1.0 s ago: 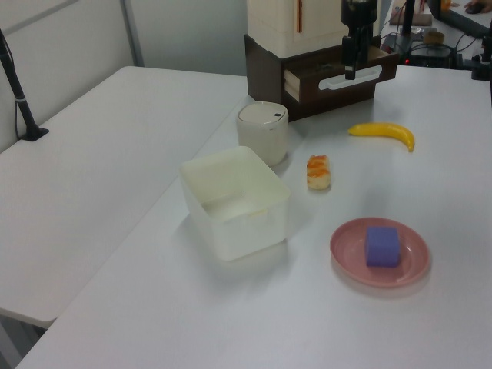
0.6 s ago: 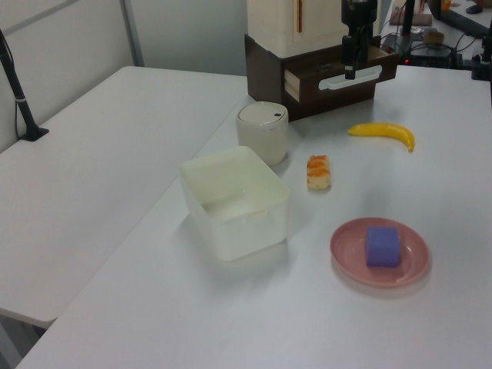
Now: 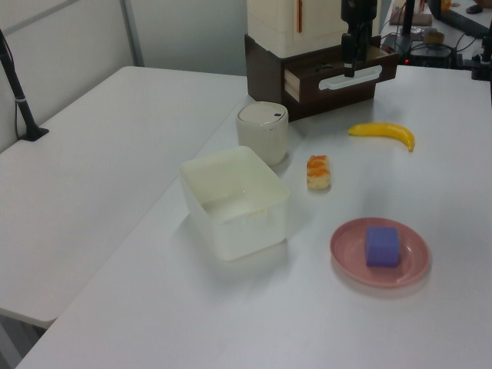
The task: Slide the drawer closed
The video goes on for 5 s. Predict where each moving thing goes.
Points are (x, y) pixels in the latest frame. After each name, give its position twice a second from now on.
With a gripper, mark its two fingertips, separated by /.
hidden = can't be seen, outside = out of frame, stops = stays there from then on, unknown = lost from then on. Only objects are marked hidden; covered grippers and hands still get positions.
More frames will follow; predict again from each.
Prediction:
brown drawer with white handle: (337, 71) (337, 71) (337, 71) (337, 71) (337, 71) (335, 69) (327, 63) (321, 58) stops
gripper: (361, 60)/(350, 75) (355, 72)/(354, 73) (356, 73)/(356, 73) (370, 68)/(370, 68) (366, 93)/(365, 93) (358, 99)/(357, 99) (346, 89)/(346, 90) (334, 80)/(333, 80) (330, 79)/(330, 79) (316, 87)/(316, 87) (293, 98)/(293, 98)

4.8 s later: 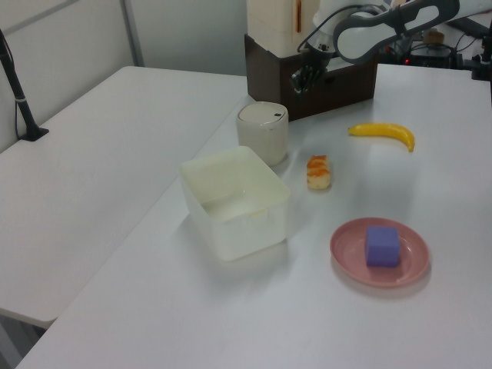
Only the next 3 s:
gripper: (298, 96)/(298, 96) (308, 100)/(308, 100) (349, 76)/(347, 78) (360, 66)/(351, 77) (361, 61)/(349, 77) stops

